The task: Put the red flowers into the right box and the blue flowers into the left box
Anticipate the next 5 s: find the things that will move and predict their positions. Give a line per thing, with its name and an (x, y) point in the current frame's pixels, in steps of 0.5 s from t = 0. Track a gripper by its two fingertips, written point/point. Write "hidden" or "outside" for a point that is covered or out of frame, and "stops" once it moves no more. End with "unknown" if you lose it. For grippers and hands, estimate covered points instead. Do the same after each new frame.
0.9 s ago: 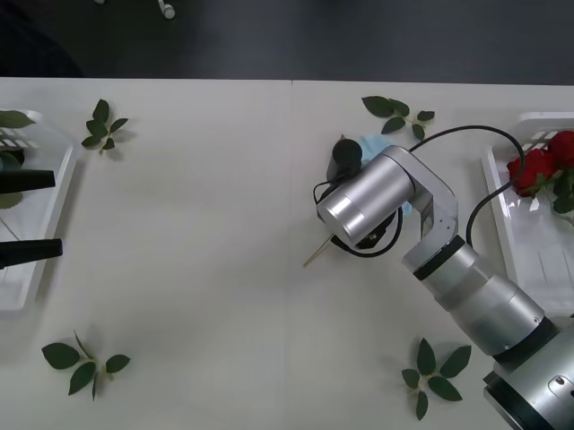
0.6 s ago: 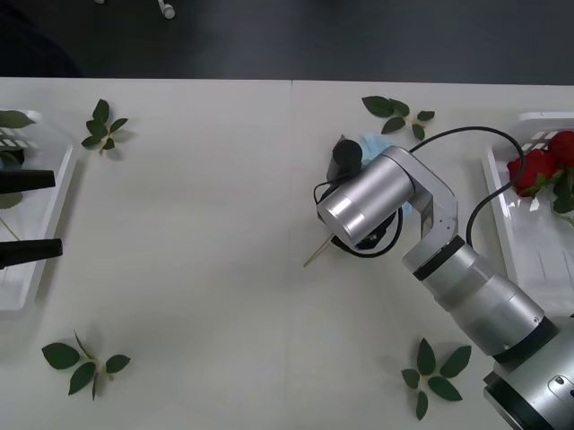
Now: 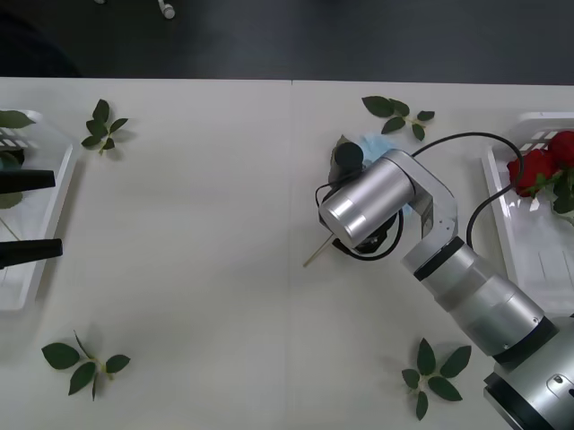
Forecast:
blue hydrangea flower: (368, 186) (371, 189) (377, 197) (397, 145) (395, 106) (390, 82) (270, 78) (150, 73) (108, 63) stops
robot's left gripper: (58, 242)/(53, 182) (58, 242)/(53, 182) (58, 242)/(53, 182) (58, 242)/(53, 182) (58, 242)/(53, 182) (58, 242)/(53, 182) (58, 242)/(53, 182) (84, 252)/(83, 192) (123, 259)/(121, 200) (152, 238)/(149, 182) (177, 217)/(175, 181)
robot's right gripper: (336, 223)/(353, 237) (344, 230)/(351, 236) (347, 238)/(347, 238) (376, 195)/(376, 195) (395, 174)/(396, 174) (373, 167)/(373, 167) (267, 183)/(267, 183) (171, 161)/(171, 160) (141, 147)/(141, 147) (141, 155)/(141, 155) (141, 155)/(141, 155)

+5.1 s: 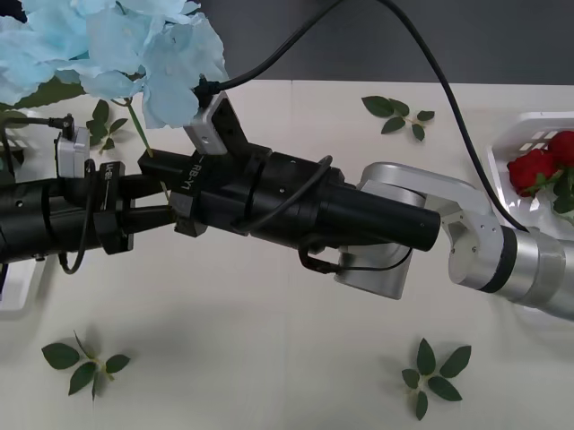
blue hydrangea flower: (108, 66) (102, 70) (94, 47) (83, 48) (18, 83) hidden hidden hidden hidden hidden hidden
robot's left gripper: (177, 209)/(176, 182) (191, 197)/(191, 197) (190, 195)/(190, 195) (179, 190)/(179, 190) (97, 198)/(97, 198) outside outside outside outside outside outside
robot's right gripper: (141, 155)/(141, 155) (142, 155)/(142, 154) (133, 166)/(150, 143) (118, 186)/(162, 127) (127, 207)/(170, 151) (222, 184)/(260, 129) (300, 163)/(348, 134) (329, 186)/(365, 133) (392, 208)/(405, 154) (425, 215)/(427, 158) (447, 220)/(442, 162)

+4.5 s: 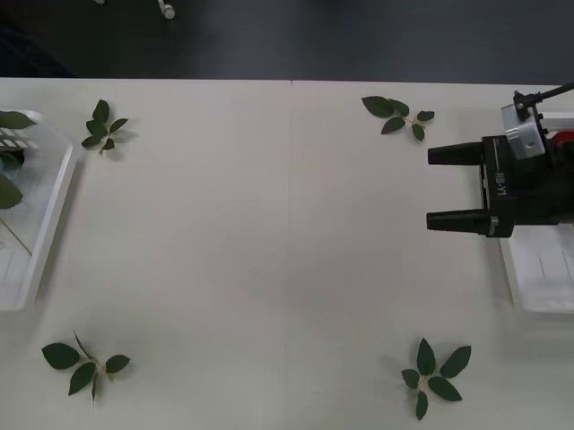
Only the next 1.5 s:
robot's left gripper: outside outside (14, 236)/outside (33, 270)/(21, 215)
robot's right gripper: (425, 215)/(427, 158) (447, 220)/(442, 162) (448, 225)/(442, 166) (448, 225)/(442, 166)

